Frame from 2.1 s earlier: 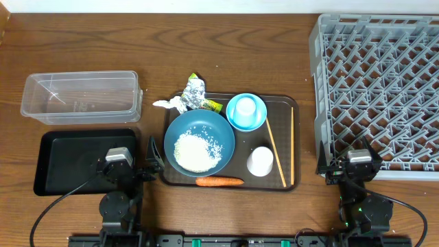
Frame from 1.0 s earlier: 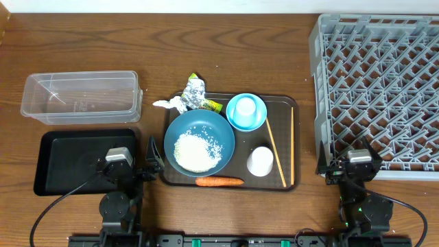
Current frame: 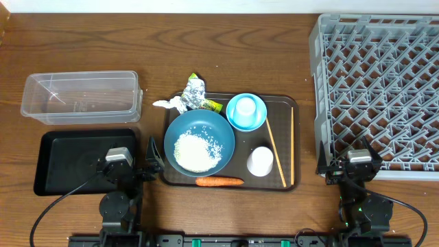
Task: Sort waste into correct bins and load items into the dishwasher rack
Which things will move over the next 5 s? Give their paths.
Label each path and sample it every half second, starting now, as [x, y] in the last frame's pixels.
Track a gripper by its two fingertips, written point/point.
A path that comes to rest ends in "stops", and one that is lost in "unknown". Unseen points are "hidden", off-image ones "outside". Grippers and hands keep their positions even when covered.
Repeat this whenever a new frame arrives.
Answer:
robot's left gripper: [116, 143]/[150, 138] [133, 142]/[162, 138] [167, 150]/[186, 153] [159, 155]/[183, 152] [167, 164]/[189, 158] [146, 174]/[175, 154] [148, 174]/[177, 152] [141, 172]/[171, 150] [141, 174]/[172, 155] [146, 173]/[175, 154] [153, 176]/[181, 157]

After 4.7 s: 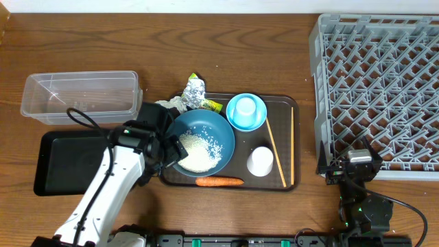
robot's left gripper: [151, 174]/[179, 155] [158, 174]/[186, 157] [162, 176]/[188, 161] [169, 170]/[184, 160] [173, 169]/[186, 161] [173, 168]/[184, 162] [161, 175]/[181, 164] [163, 159]/[189, 148] [208, 148]/[236, 156] [206, 150]/[234, 162] [210, 153]/[234, 165]

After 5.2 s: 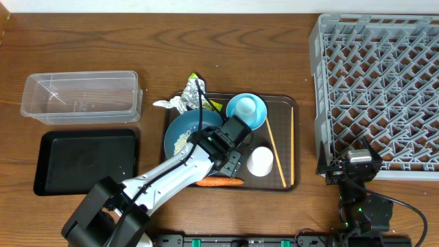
large dark blue bowl: [199, 143] [199, 143] [194, 141] [192, 142] [184, 138] [157, 128] [114, 121] [91, 123] [82, 123] [78, 128] [77, 133]
white rice: [196, 152] [196, 152] [191, 150] [190, 150] [180, 144] [154, 133] [118, 130] [99, 139] [87, 141] [84, 149] [85, 162]
robot's left gripper: [212, 153]/[233, 163] [214, 155]/[231, 164] [222, 160]/[224, 161] [222, 156]/[223, 157] [218, 149]/[218, 149] [198, 139]/[199, 139] [150, 121]/[151, 121] [121, 109]/[122, 109] [104, 107]/[104, 106] [89, 109]/[89, 109] [73, 117]/[73, 116]

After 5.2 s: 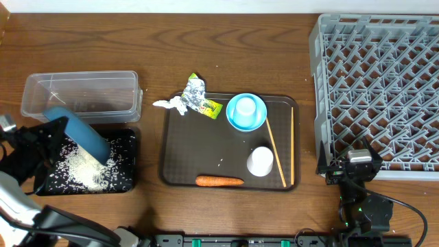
large dark blue bowl: [77, 135] [77, 139] [78, 143] [79, 145] [91, 146] [120, 145] [157, 143] [177, 136] [181, 135] [190, 137] [194, 139]
robot's left gripper: [66, 120]/[66, 119] [56, 126]/[55, 125] [57, 129]/[57, 129] [61, 131]/[60, 131] [96, 129]/[96, 128] [155, 145]/[156, 145] [189, 147]/[190, 148] [210, 140]/[211, 140] [217, 137]/[218, 137] [218, 140]/[222, 141] [214, 137]/[232, 141]

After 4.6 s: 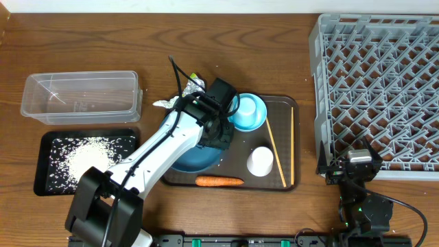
robot's left gripper: [216, 140]/[224, 141] [206, 134]/[231, 138] [165, 155]/[201, 151] [182, 180]/[216, 173] [170, 181]/[204, 169] [160, 183]/[192, 164] [122, 176]/[145, 146] stops
robot's right gripper: [322, 142]/[361, 138] [322, 142]/[361, 138] [322, 141]/[361, 138] [322, 142]/[361, 138] [322, 142]/[361, 138] [322, 142]/[361, 138] [319, 142]/[359, 137] [280, 183]/[297, 153] [284, 179]/[289, 161] [278, 147]/[302, 145] [251, 147]/[284, 137]

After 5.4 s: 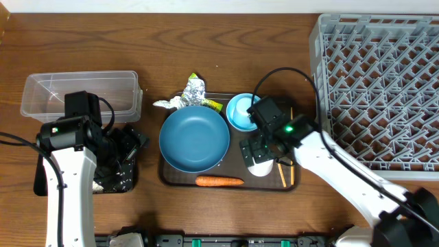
pale pink cup: [260, 161] [262, 160] [264, 159] [295, 136] [372, 93] [410, 98] [417, 115] [420, 119] stops
robot's right gripper: [246, 154]/[277, 145] [248, 161]/[275, 154] [253, 161]/[273, 156] [277, 135]/[300, 134] [383, 84]/[406, 96] [401, 83]/[425, 100] [401, 78]/[432, 101] [415, 90]/outside [417, 98]/outside [408, 112]/[435, 137] [416, 109]/[430, 123]

